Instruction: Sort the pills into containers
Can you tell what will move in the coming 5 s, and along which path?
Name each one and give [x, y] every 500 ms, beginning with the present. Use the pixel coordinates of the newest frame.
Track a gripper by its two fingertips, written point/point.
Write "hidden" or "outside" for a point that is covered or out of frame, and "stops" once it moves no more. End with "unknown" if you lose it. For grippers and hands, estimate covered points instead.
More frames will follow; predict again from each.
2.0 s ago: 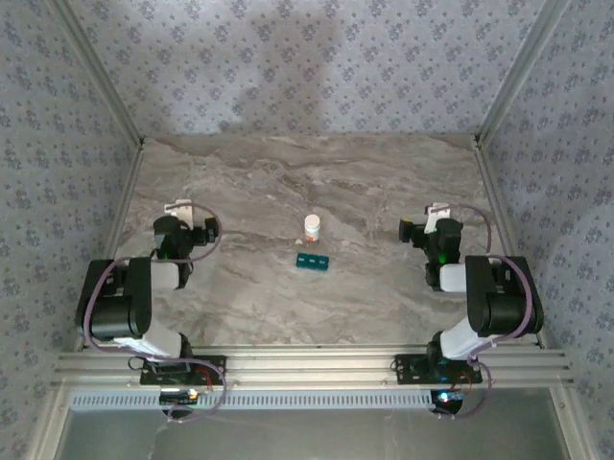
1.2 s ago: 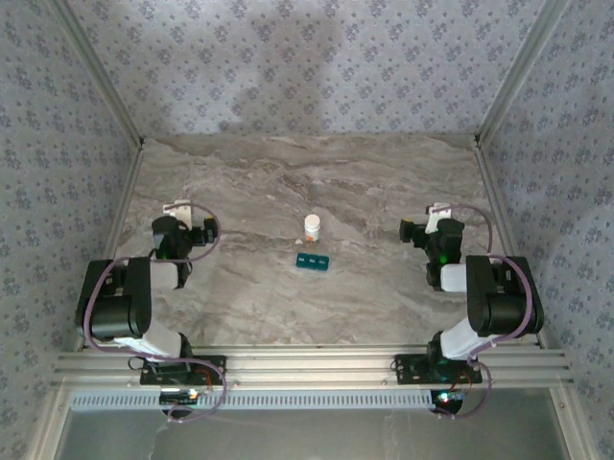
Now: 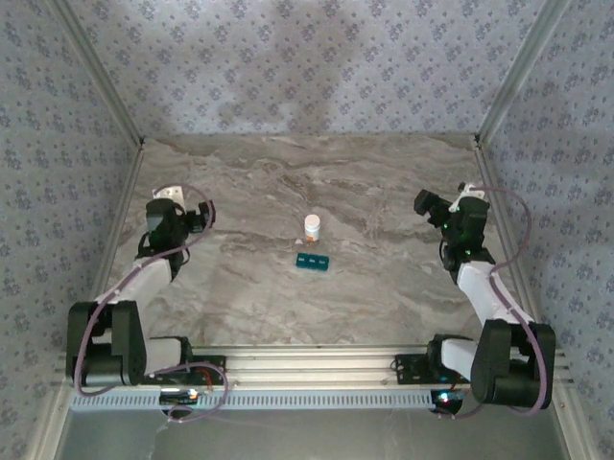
teal pill organizer: [312, 262] [312, 262] [312, 262] [311, 263] [305, 265] [304, 265] [303, 265] [303, 262] [303, 257] [301, 237] [295, 236]
robot's left gripper: [173, 208]/[206, 203] [200, 215]/[228, 202] [217, 238]/[242, 221] [218, 248]/[242, 230] [222, 250]/[246, 232] [222, 247]/[245, 227] [221, 246]/[243, 227] [221, 246]/[243, 226] [236, 240]/[254, 219] [267, 228]/[279, 207] [278, 226]/[290, 206]
robot's right gripper: [424, 193]/[454, 207] [357, 221]/[381, 225] [316, 250]/[339, 248] [303, 258]/[322, 255] [294, 282]/[314, 274] [294, 282]/[316, 272] [295, 283]/[314, 275] [298, 282]/[309, 277] [300, 265]/[311, 260] [295, 245]/[305, 242] [289, 245]/[298, 242]

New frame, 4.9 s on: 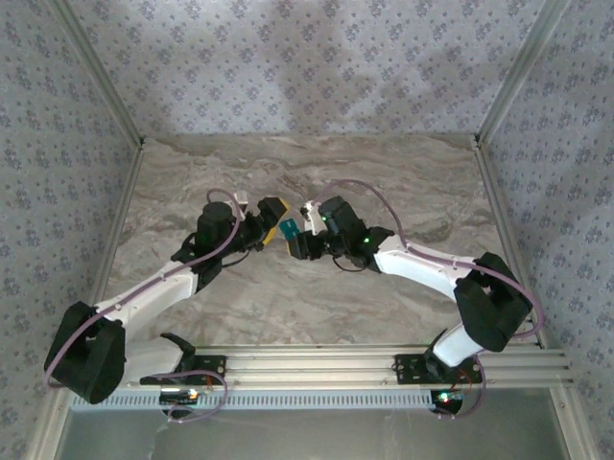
teal pill organizer: [295, 236] [295, 236] [295, 236] [293, 237] [293, 239] [294, 247] [290, 267] [289, 275] [295, 273] [301, 271] [301, 270]
robot's left gripper: [276, 227]/[288, 207] [280, 226]/[291, 207] [279, 227]/[291, 207] [279, 228]/[291, 208] [282, 226]/[294, 206] [274, 220]/[288, 201] [240, 230]/[256, 209] [241, 233]/[257, 212] [241, 234]/[258, 212] [240, 233]/[260, 213] [248, 240]/[277, 233]
robot's right gripper: [290, 245]/[299, 242] [289, 245]/[298, 242] [289, 246]/[298, 243] [287, 246]/[296, 243] [286, 246]/[296, 243] [287, 251]/[297, 248] [292, 276]/[299, 270] [290, 287]/[299, 276] [301, 285]/[315, 270] [323, 269]/[340, 259] [320, 258]/[339, 254]

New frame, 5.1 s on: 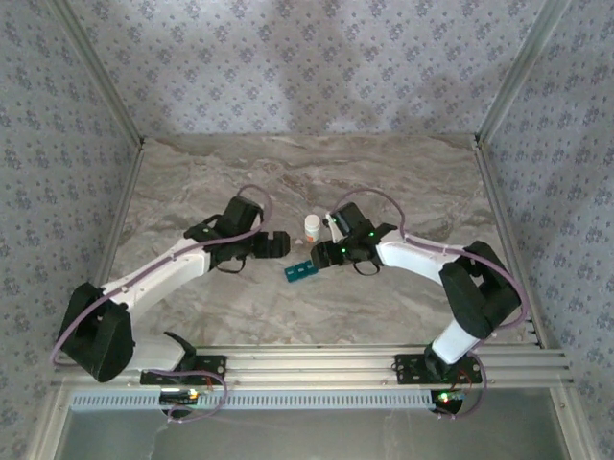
robot's left gripper: [253, 245]/[284, 244] [261, 261]/[291, 275] [264, 267]/[292, 285] [263, 264]/[291, 282] [256, 257]/[285, 272] [257, 244]/[287, 258] [254, 241]/[284, 253] [254, 241]/[284, 253] [256, 242]/[285, 254] [258, 229]/[290, 237] [254, 239]/[285, 242]
robot's right gripper: [316, 259]/[336, 254] [310, 266]/[330, 260] [310, 266]/[330, 261] [310, 265]/[329, 260] [309, 264]/[329, 260] [309, 264]/[328, 259] [308, 263]/[327, 259] [308, 263]/[326, 259] [307, 263]/[326, 259] [309, 249]/[329, 245] [321, 239]/[350, 235]

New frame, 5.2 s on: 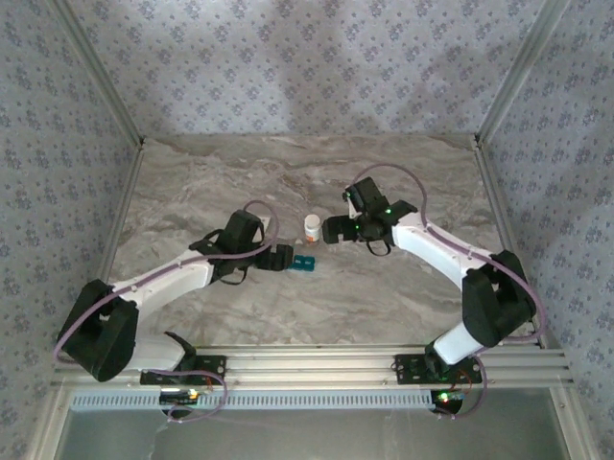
teal pill organizer: [298, 262] [298, 262] [307, 262] [315, 262] [323, 262] stops
white pill bottle with orange label: [312, 228] [312, 228] [312, 228] [312, 228] [312, 228] [312, 228] [312, 228] [312, 228] [312, 227] [316, 216] [320, 193]
robot's left gripper: [259, 252]/[288, 255] [277, 261]/[305, 265] [285, 267]/[313, 272] [300, 263]/[328, 271] [305, 264]/[333, 273] [266, 226]/[296, 227] [224, 222]/[256, 216] [221, 222]/[253, 217] [221, 221]/[253, 217] [222, 213]/[254, 209] [229, 190]/[261, 192]
robot's right gripper: [329, 233]/[361, 230] [353, 213]/[387, 214] [358, 213]/[392, 215] [351, 216]/[383, 217] [350, 216]/[381, 218] [335, 198]/[364, 199] [305, 215]/[331, 210] [304, 229]/[325, 221] [308, 227]/[320, 222] [313, 214]/[325, 211] [315, 184]/[327, 183]

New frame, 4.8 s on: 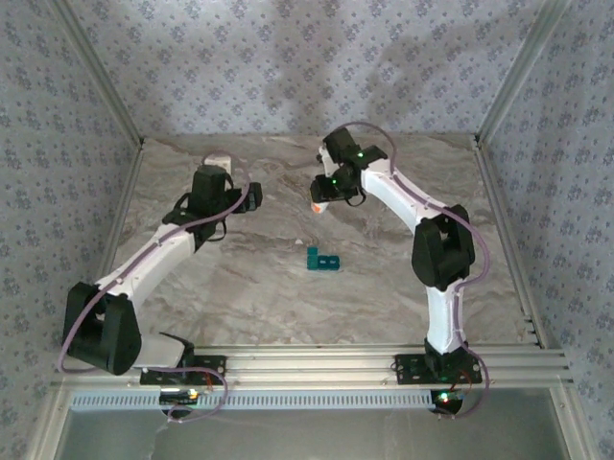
white pill bottle with orange label: [320, 200] [319, 182] [317, 186] [313, 195] [305, 199] [305, 200] [304, 201] [301, 195] [297, 189] [299, 191] [302, 190]
robot's left gripper: [222, 191]/[254, 188] [238, 195]/[268, 202] [269, 196]/[292, 214] [289, 196]/[308, 217] [294, 196]/[309, 213] [298, 199]/[309, 213] [301, 202]/[309, 213] [300, 197]/[309, 205] [292, 198]/[302, 204] [292, 202]/[302, 208] [296, 201]/[306, 208]
robot's right gripper: [317, 198]/[329, 196] [316, 180]/[329, 179] [315, 179]/[326, 179] [311, 191]/[322, 191] [299, 198]/[310, 198] [298, 199]/[308, 200] [301, 199]/[310, 200] [300, 195]/[314, 199] [326, 174]/[342, 183] [317, 159]/[332, 171] [301, 168]/[317, 179]

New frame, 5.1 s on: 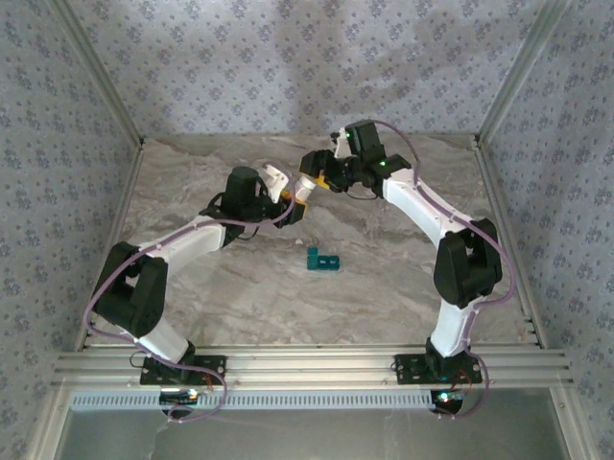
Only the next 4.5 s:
robot's right gripper: [300, 170]/[314, 179] [300, 174]/[309, 179] [299, 172]/[309, 174] [316, 160]/[329, 171] [303, 163]/[316, 174] [298, 174]/[306, 180] [296, 170]/[305, 174] [315, 156]/[328, 168] [309, 163]/[323, 177] [304, 167]/[317, 179]

